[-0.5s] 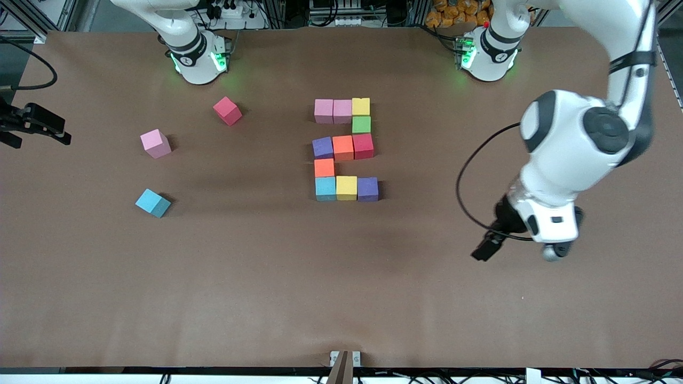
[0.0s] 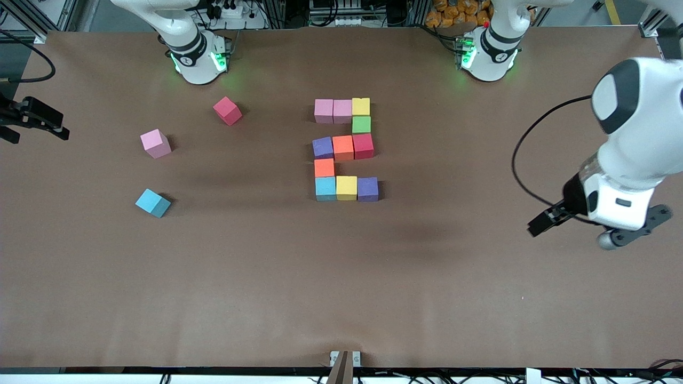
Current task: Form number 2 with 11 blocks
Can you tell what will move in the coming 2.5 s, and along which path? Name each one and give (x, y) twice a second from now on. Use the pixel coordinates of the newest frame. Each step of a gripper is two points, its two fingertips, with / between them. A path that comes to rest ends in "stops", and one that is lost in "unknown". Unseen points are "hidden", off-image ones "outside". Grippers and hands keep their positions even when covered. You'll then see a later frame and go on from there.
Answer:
robot's left gripper: (532, 233)/(562, 215) (570, 198)/(607, 182) (581, 145)/(626, 137) (579, 115)/(625, 108) (580, 112)/(626, 107) (569, 122)/(613, 120)

